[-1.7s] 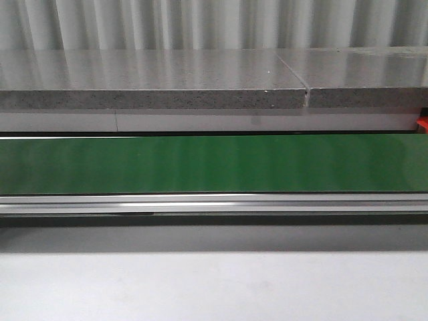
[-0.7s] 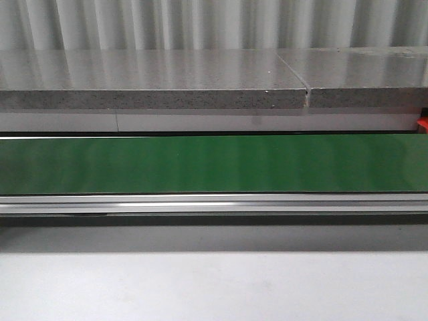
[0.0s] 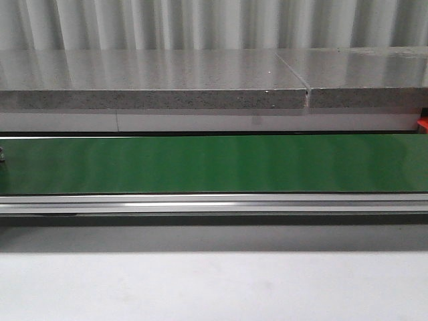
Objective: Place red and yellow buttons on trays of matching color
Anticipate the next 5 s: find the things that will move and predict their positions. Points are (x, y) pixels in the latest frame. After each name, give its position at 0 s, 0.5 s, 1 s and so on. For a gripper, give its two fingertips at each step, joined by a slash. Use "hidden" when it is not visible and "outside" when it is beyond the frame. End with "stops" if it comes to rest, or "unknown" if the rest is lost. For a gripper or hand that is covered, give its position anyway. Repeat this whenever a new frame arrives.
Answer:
red mushroom push button: (1, 154) (8, 142) (20, 134) (39, 134) (63, 133) (85, 133) (106, 133) (128, 133) (148, 132) (168, 132) (188, 132)

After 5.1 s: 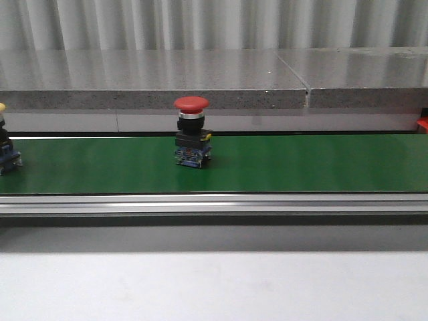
red mushroom push button: (193, 132) (214, 132) (236, 131) (259, 131) (279, 131) (298, 130) hidden hidden hidden hidden hidden
yellow mushroom push button: (5, 142) (19, 140) (38, 138) (60, 138) (81, 138) (101, 138) (122, 137) (142, 137) (165, 137) (186, 136) (203, 136)
black robot gripper: outside outside outside (340, 97)/(397, 90) (311, 111)/(362, 104) (276, 128)/(313, 123) outside outside outside outside outside

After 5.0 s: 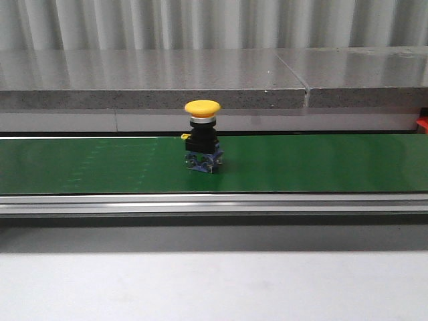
yellow mushroom push button: (203, 136) (223, 136) (242, 136) (263, 136) (286, 135) (305, 133) (318, 131) hidden hidden hidden hidden
black robot gripper: outside outside outside (345, 112)/(391, 104) (296, 135)/(343, 123) (294, 139)/(328, 131) (303, 138)/(325, 135) outside outside outside outside

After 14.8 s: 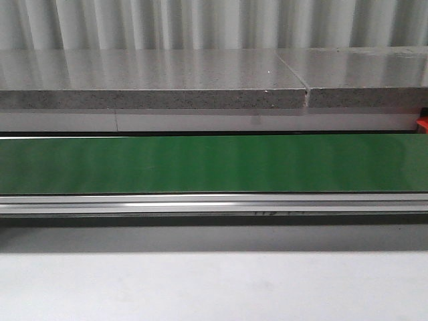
red mushroom push button: hidden hidden hidden (18, 136) (37, 136) (56, 136) (75, 136) (96, 135) (117, 135) (136, 135) (152, 135)

